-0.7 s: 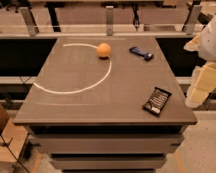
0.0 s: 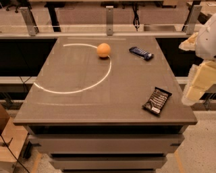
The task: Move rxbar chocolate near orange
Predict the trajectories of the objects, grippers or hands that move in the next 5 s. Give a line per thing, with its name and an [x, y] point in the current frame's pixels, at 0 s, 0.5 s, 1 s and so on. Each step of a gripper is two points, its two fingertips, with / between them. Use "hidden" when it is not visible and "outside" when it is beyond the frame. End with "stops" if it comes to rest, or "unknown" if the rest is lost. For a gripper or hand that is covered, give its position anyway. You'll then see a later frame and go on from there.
black rxbar chocolate bar: [157, 101] [157, 101] [157, 101] [157, 101] [157, 101] [157, 101] [157, 101] [157, 101] [157, 99] [155, 94] [154, 81]
white gripper with yellow fingers: [180, 47]/[186, 102] [175, 54]/[179, 103] [171, 60]/[172, 104] [165, 71]/[165, 114] [161, 78]/[159, 119] [158, 83]/[155, 123] [158, 86]/[155, 119] [159, 87]/[155, 113] [158, 87]/[155, 109] [156, 83]/[155, 101] [155, 70]/[154, 89]

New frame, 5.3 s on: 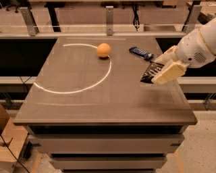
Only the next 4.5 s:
black rxbar chocolate bar: [154, 74] [146, 71] [133, 65] [127, 62] [120, 61] [114, 60] [110, 59] [108, 59] [108, 61] [106, 65]
white gripper with yellow fingers: [154, 62]/[154, 81] [148, 60]/[145, 78] [137, 55]/[132, 71] [131, 54]/[126, 68] [124, 54]/[119, 67] [118, 54]/[113, 66] [114, 53]/[109, 65] [112, 53]/[106, 64] [112, 55]/[106, 66] [114, 53]/[105, 69]

